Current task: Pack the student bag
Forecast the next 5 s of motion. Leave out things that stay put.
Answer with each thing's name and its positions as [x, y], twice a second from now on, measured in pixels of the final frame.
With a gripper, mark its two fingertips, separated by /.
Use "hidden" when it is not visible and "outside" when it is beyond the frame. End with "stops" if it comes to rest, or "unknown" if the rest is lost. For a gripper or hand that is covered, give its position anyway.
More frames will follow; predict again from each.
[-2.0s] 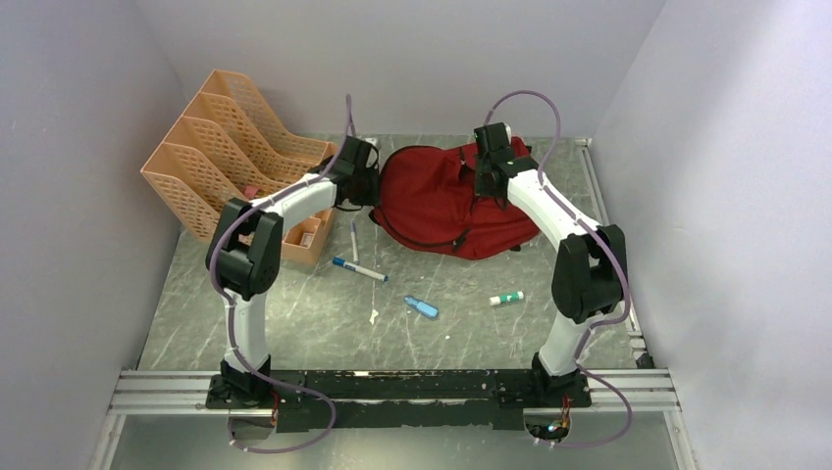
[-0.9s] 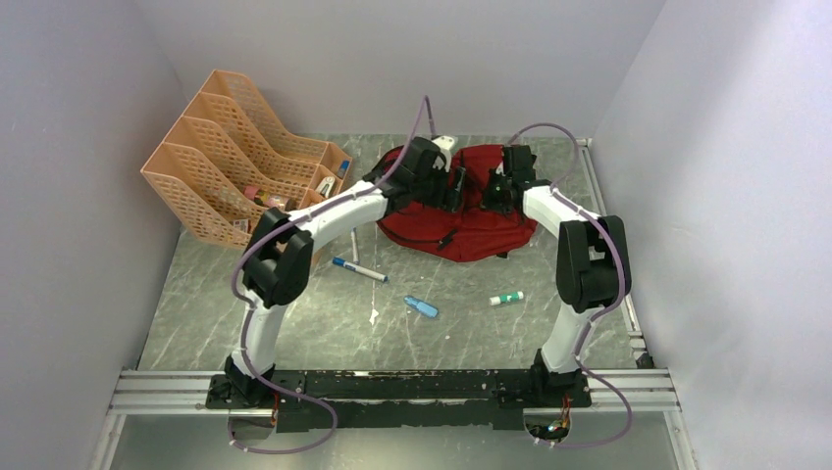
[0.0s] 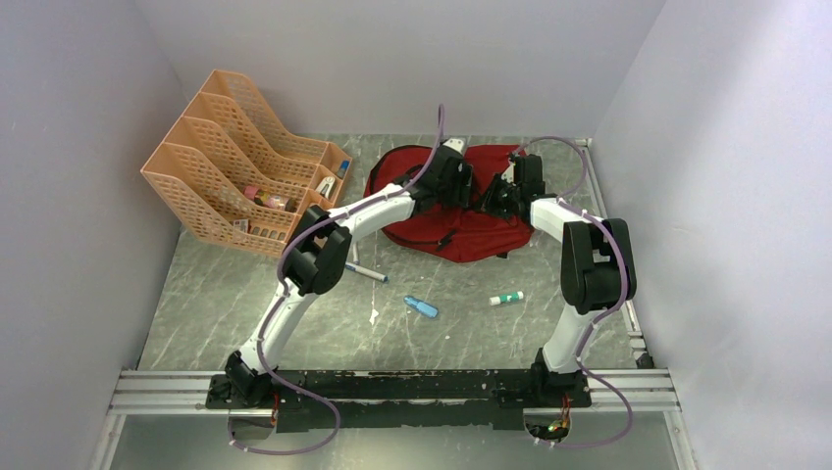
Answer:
robot's left gripper: [449, 194]/[470, 198] [459, 196]/[459, 196] [444, 188]/[444, 188] [437, 194]/[440, 195] [427, 179]/[440, 183] [446, 253]/[459, 264] [481, 280]/[490, 300] [491, 278]/[499, 301] [501, 281]/[508, 306] [500, 283]/[507, 304] [504, 294]/[506, 303]
robot's right gripper: [473, 208]/[473, 208] [475, 208]/[475, 208] [481, 204]/[481, 204] [484, 186]/[484, 186] stops

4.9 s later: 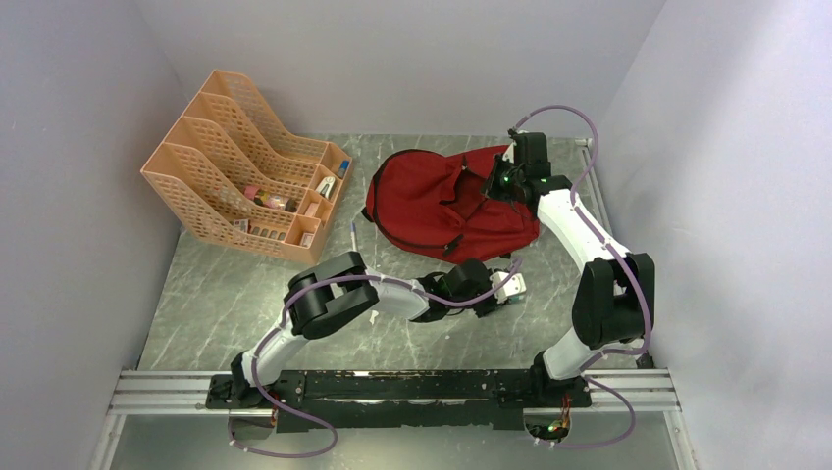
green and white glue stick: [507, 299] hidden [455, 253] [456, 200] [459, 205] [471, 201] [469, 206] stops
robot's left gripper: [504, 293]/[507, 304] [480, 297]/[483, 303] [448, 253]/[454, 258] [450, 201]/[456, 204] [453, 209]/[459, 211] [468, 202]/[473, 202] [465, 198]/[480, 200] [446, 196]/[460, 200] [412, 242]/[425, 246] [420, 285]/[431, 294] [427, 300]/[426, 317]

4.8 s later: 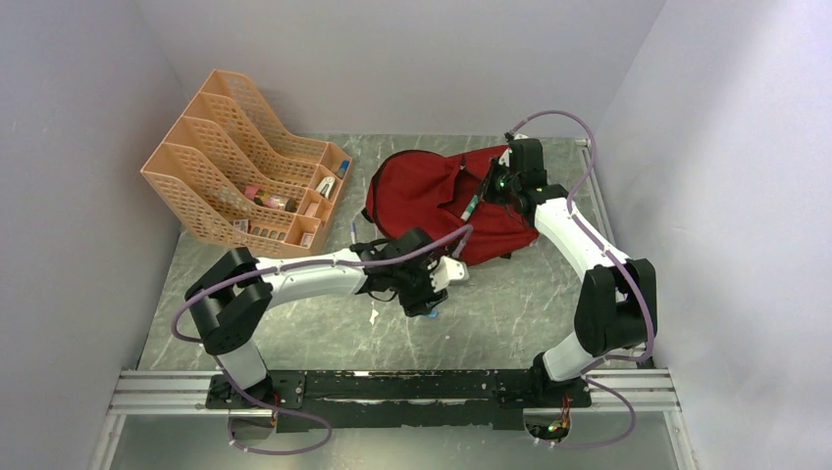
light blue highlighter: [421, 306] hidden hidden [421, 306] [422, 309] [429, 264] [450, 205] [459, 194] [462, 193] [463, 195] [461, 206]
robot's left gripper: [425, 297]/[429, 313] [434, 305]/[425, 324] [432, 300]/[424, 317] [425, 301]/[419, 316] [425, 305]/[422, 312] [424, 249]/[424, 257] [444, 204]/[448, 210] [455, 190]/[460, 195] [458, 193]/[464, 196] [465, 192]/[471, 193] [464, 194]/[475, 197]

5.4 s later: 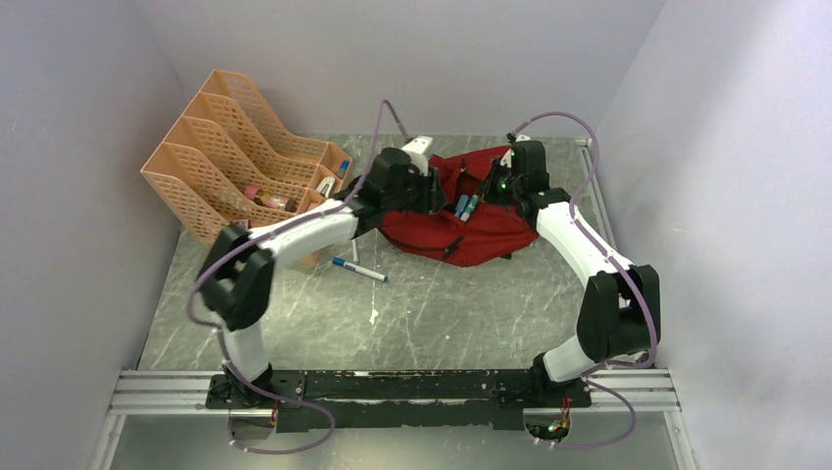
white marker with blue cap: [360, 269] [360, 269] [360, 269] [360, 269] [360, 269] [359, 271] [352, 268] [364, 248] [393, 220] [439, 210] [448, 211]
robot's left gripper: [435, 196]/[446, 200] [351, 241]/[364, 239] [338, 267]/[354, 258] [350, 265]/[362, 255] [353, 270]/[363, 261] [356, 270]/[360, 266] [339, 276]/[342, 273] [341, 254]/[345, 251] [389, 221]/[393, 220] [439, 210]/[443, 211] [448, 210]/[451, 211]

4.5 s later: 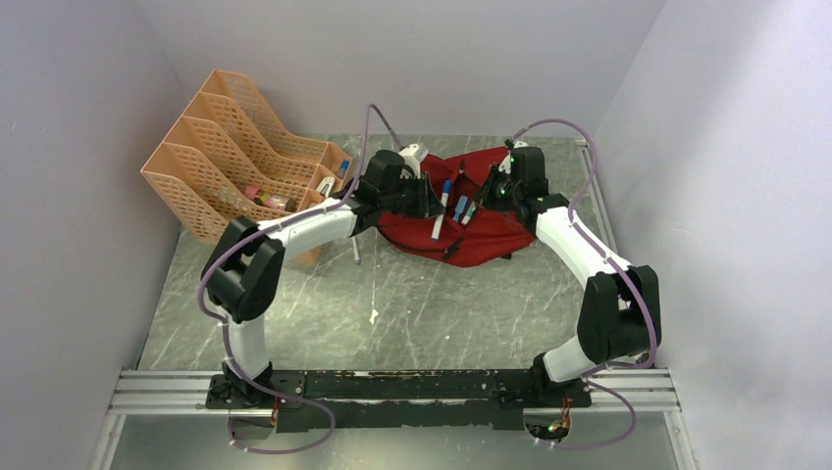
white marker with blue cap: [442, 209] [448, 211] [455, 208] [461, 204] hidden hidden hidden hidden hidden hidden hidden
robot's left gripper: [441, 210]/[444, 210] [448, 211]/[452, 212] [456, 207]/[460, 207] [465, 199]/[469, 198] [473, 198]/[476, 197] [472, 200]/[478, 199] [450, 207]/[455, 207] [380, 197]/[387, 196] [342, 236]/[356, 233] [342, 246]/[355, 244] [350, 244]/[352, 244]

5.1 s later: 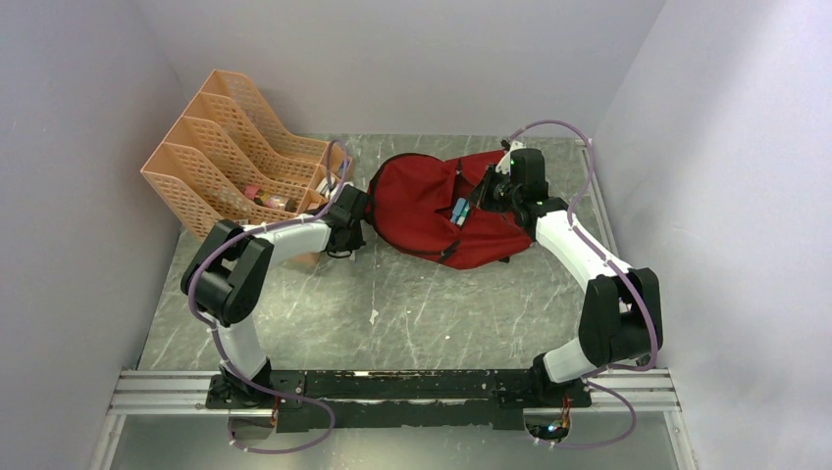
slim white pen: [354, 240] [384, 204] [427, 222] [437, 229] [437, 229] [437, 229] [436, 231] [424, 228] [423, 218] [449, 216] [455, 208]
robot's left gripper: [351, 244]/[352, 243] [375, 204]/[376, 203] [434, 204]/[434, 204] [421, 213]/[426, 213] [426, 233]/[436, 231] [433, 233]/[444, 230] [438, 234]/[444, 232] [418, 233]/[421, 233] [424, 217]/[427, 217] [454, 217]/[457, 218] [462, 209]/[465, 210]

